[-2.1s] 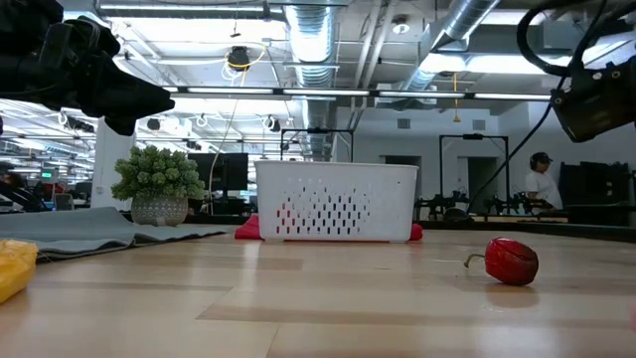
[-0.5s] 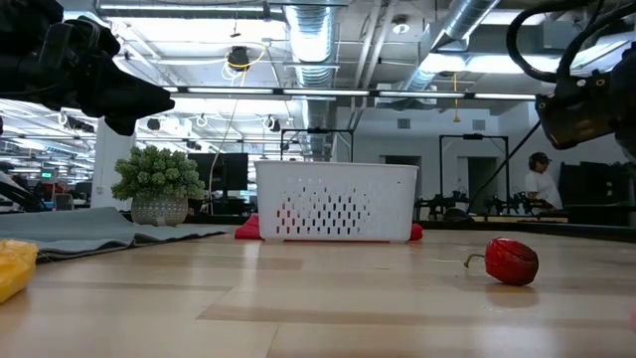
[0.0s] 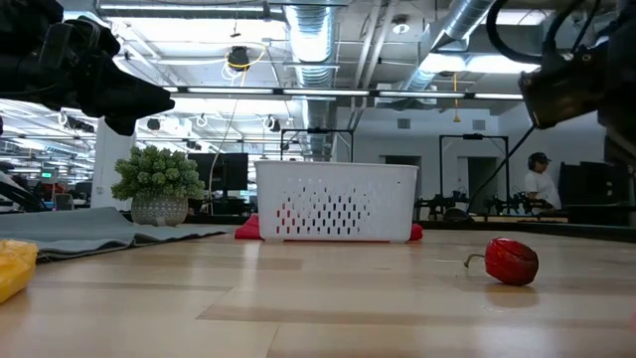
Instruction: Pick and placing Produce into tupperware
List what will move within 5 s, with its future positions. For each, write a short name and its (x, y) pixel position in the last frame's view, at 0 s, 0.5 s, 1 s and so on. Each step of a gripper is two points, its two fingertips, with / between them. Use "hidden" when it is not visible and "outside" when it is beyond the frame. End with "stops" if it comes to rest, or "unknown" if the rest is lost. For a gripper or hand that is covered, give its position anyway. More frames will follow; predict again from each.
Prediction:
robot's right gripper: outside (497, 184)/(497, 184) (424, 60)/(425, 61) outside outside outside (525, 7)/(525, 8) (503, 55)/(503, 55) (497, 94)/(496, 95) (484, 122)/(484, 122) (464, 136)/(464, 136)

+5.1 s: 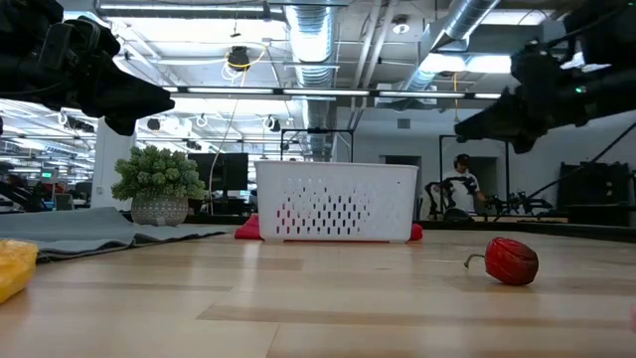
robot's right gripper: (455, 129)/(455, 130) (382, 145)/(383, 145) (337, 151)/(338, 151) (354, 88)/(354, 89) (421, 17)/(421, 19) (478, 0)/(477, 3) outside outside (518, 80)/(496, 114) outside outside

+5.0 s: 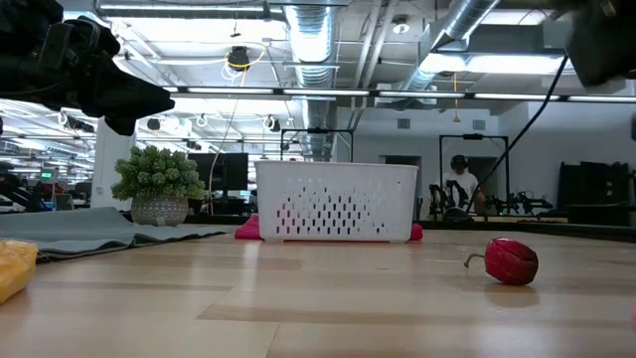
pinkish-red round fruit: hidden hidden hidden hidden (455, 81) (307, 55) (281, 29) (295, 57) (308, 85) (322, 113) (340, 151)
robot's right gripper: outside outside outside outside (453, 67)/(439, 89) (307, 53)/(304, 64) (288, 16)/(286, 30) (294, 5)/(292, 20) (285, 44)/(284, 49) (325, 113)/(325, 107) (346, 154)/(350, 156)

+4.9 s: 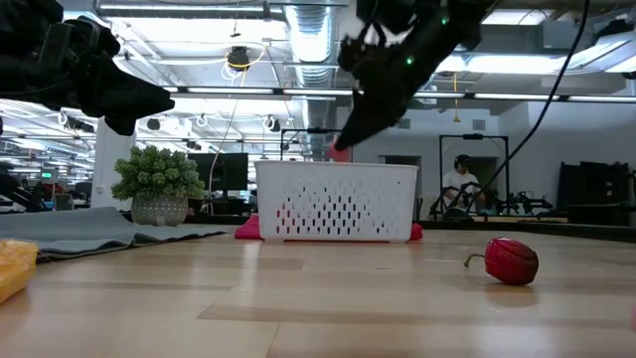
robot's left gripper: (173, 106)/(169, 100) (173, 106)/(169, 100) (173, 106)/(169, 100) (173, 106)/(169, 100) (173, 105)/(169, 98) (169, 75)/(164, 61) (136, 4)/outside outside (51, 49)/(36, 31) outside outside
robot's right gripper: (339, 146)/(341, 147) (341, 145)/(346, 156) outside/(346, 15) outside outside outside outside stops

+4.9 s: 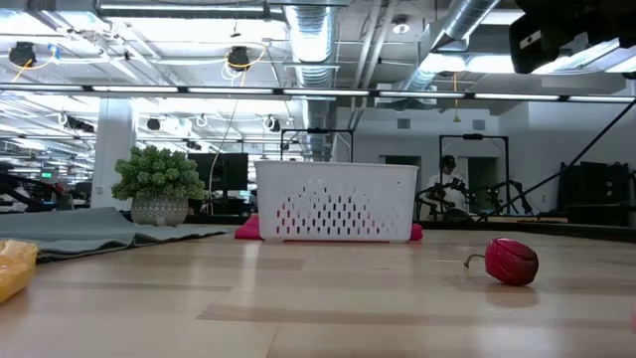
robot's left gripper: outside outside outside outside outside outside outside outside outside outside (255, 57)/(255, 57)
robot's right gripper: outside outside outside outside outside outside outside/(503, 10) outside (469, 12)/(456, 24) (466, 31)/(452, 41) (480, 42)/(466, 50)

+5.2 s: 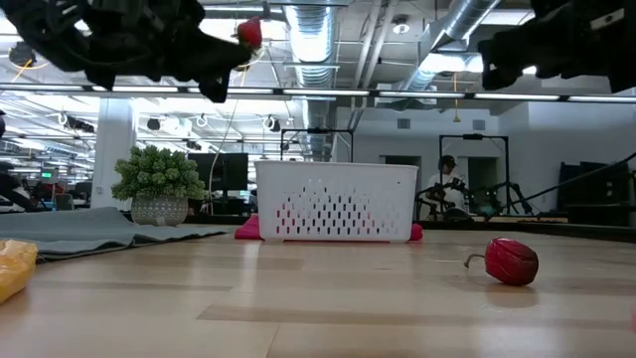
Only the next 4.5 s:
red strawberry: (249, 34) (269, 84) (319, 132) (334, 148) (313, 156) hidden hidden hidden hidden hidden
robot's left gripper: (249, 55)/(249, 55) (272, 97)/(272, 97) (315, 145)/(315, 145) (318, 159)/(318, 159) (291, 162)/(291, 162) (296, 159)/(296, 156) (284, 23)/(277, 10) (208, 14)/(196, 0) (182, 52)/(168, 40) (179, 57)/(164, 43)
robot's right gripper: (494, 39)/(478, 46) (485, 44)/(472, 54) (484, 47)/(471, 57) (484, 47)/(471, 57) (484, 47)/(471, 58) (484, 47)/(471, 57) (530, 1)/(510, 15) outside outside/(536, 10) outside/(513, 17)

